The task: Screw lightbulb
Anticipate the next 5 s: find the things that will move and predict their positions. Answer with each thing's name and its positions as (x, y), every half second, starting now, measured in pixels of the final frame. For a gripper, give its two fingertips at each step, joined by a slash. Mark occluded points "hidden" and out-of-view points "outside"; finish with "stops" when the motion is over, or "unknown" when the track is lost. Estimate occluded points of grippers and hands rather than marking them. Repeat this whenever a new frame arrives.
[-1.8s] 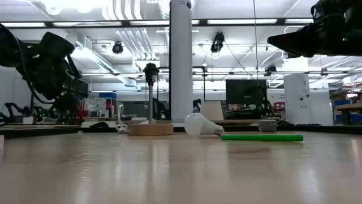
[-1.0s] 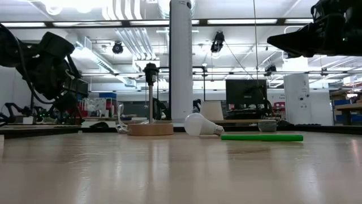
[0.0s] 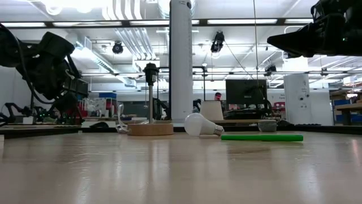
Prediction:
white light bulb: (202, 125) (202, 125) (202, 125) (202, 125) (202, 125) (202, 125) (202, 125) (201, 125) (199, 125) (197, 125) (188, 125)
robot's left gripper: (54, 94)/(54, 94) (60, 87)/(60, 87) (116, 52)/(116, 52) (132, 9)/(132, 9) (150, 8)/(150, 8) (171, 7)/(171, 7) outside outside (160, 74)/(160, 74) (166, 109)/(166, 109) (167, 107)/(167, 107)
robot's right gripper: (268, 40)/(266, 41) (268, 39)/(267, 40) (263, 54)/(263, 56) (267, 63)/(266, 64) (263, 59)/(263, 62) (268, 54)/(266, 57) (268, 25)/(265, 30) (251, 47)/(251, 49) (233, 95)/(233, 95) (214, 127)/(214, 127) (207, 116)/(207, 116)

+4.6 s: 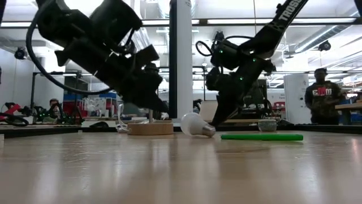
white light bulb: (196, 125) (186, 125) (176, 125) (169, 125) (163, 125) (165, 125) (169, 125) (170, 125) (143, 125) (114, 125) (97, 126)
robot's left gripper: (168, 111)/(168, 111) (165, 108)/(165, 108) (163, 123)/(163, 123) (155, 128)/(155, 128) (153, 122)/(153, 122) (158, 115)/(164, 111) (169, 134)/(183, 128) (165, 133)/(178, 130) (161, 137)/(162, 137) (137, 114)/(137, 114) (92, 106)/(95, 106)
robot's right gripper: (212, 126)/(212, 126) (206, 118)/(206, 118) (187, 122)/(187, 122) (190, 131)/(190, 131) (181, 135)/(181, 135) (184, 133)/(184, 133) (184, 133)/(184, 133) (182, 138)/(182, 138) (186, 137)/(186, 137) (185, 124)/(185, 124) (182, 123)/(182, 123)

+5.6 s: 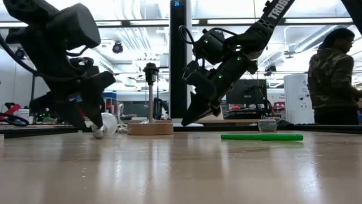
white light bulb: (105, 125) (118, 125) (121, 125) (126, 125) (138, 86) (140, 24) (150, 17) (152, 17) (151, 14) (153, 12) (157, 14)
robot's left gripper: (86, 130)/(101, 127) (104, 121)/(117, 117) (109, 126)/(117, 128) (116, 140)/(124, 142) (128, 108)/(133, 106) (143, 24)/(145, 22) (154, 30)/(155, 29) (154, 33)/(153, 31) (159, 23)/(157, 20) (160, 21)/(159, 18) (163, 25)/(162, 22)
robot's right gripper: (184, 125)/(184, 125) (182, 123)/(182, 123) (182, 123)/(182, 123) (182, 123)/(182, 123) (182, 119)/(182, 119) (186, 54)/(186, 54) (187, 44)/(187, 44) (186, 40)/(186, 40) (175, 17)/(175, 17) (166, 11)/(167, 14) (161, 13)/(161, 18)

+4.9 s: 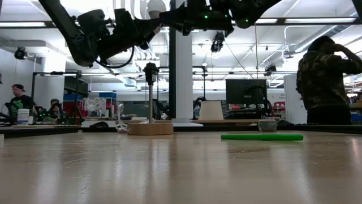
white light bulb: (157, 14) (161, 14) (162, 16) (163, 18) (163, 18) (163, 18) (163, 17) (174, 15) (163, 32) (158, 42) (154, 44)
robot's left gripper: (163, 24)/(162, 21) (167, 24)/(167, 22) (170, 26)/(169, 23) (171, 31)/(171, 28) (173, 35)/(172, 31) (173, 35)/(172, 31) (172, 37)/(171, 33) (164, 32)/(163, 29) (145, 33)/(145, 33) (138, 36)/(138, 36) (136, 34)/(136, 34)
robot's right gripper: (161, 14)/(161, 19) (160, 13)/(160, 18) (160, 14)/(160, 18) (160, 18)/(160, 22) (160, 24)/(161, 28) (161, 25)/(162, 28) (162, 21)/(163, 25) (170, 18)/(170, 22) (162, 35)/(161, 39) (156, 45)/(156, 48) (153, 47)/(153, 50)

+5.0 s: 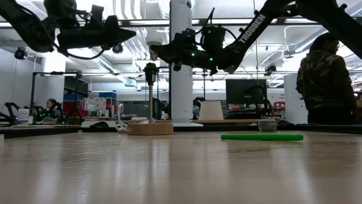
white light bulb: (154, 44) (150, 45) (149, 48) (148, 51) stops
robot's left gripper: (136, 34)/(136, 34) (137, 34)/(137, 34) (138, 40)/(138, 40) (139, 48)/(139, 48) (138, 49)/(138, 49) (138, 48)/(138, 48) (138, 47)/(138, 47) (138, 45)/(138, 45) (134, 53)/(134, 53) (137, 51)/(137, 51) (137, 51)/(137, 51)
robot's right gripper: (153, 47)/(153, 50) (149, 50)/(150, 53) (148, 56)/(149, 58) (147, 58)/(149, 62) (147, 59)/(149, 63) (147, 59)/(149, 63) (149, 56)/(151, 60) (150, 61)/(152, 65) (161, 67)/(162, 71) (169, 56)/(171, 57) (161, 51)/(161, 51)

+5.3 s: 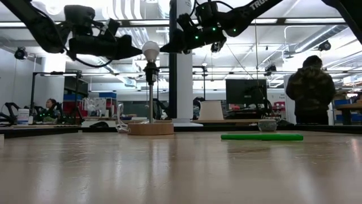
robot's left gripper: (144, 52)/(144, 52) (147, 49)/(147, 49) (139, 47)/(139, 47) (141, 42)/(141, 42) (143, 45)/(143, 45) (143, 44)/(143, 44) (143, 45)/(143, 45) (143, 43)/(143, 43) (142, 45)/(142, 45) (141, 48)/(141, 48) (140, 49)/(140, 49)
robot's right gripper: (158, 49)/(158, 49) (156, 48)/(156, 48) (164, 55)/(164, 55) (162, 45)/(162, 45) (161, 43)/(161, 43) (161, 43)/(161, 43) (161, 43)/(161, 43) (160, 44)/(160, 44) (158, 47)/(158, 47) stops

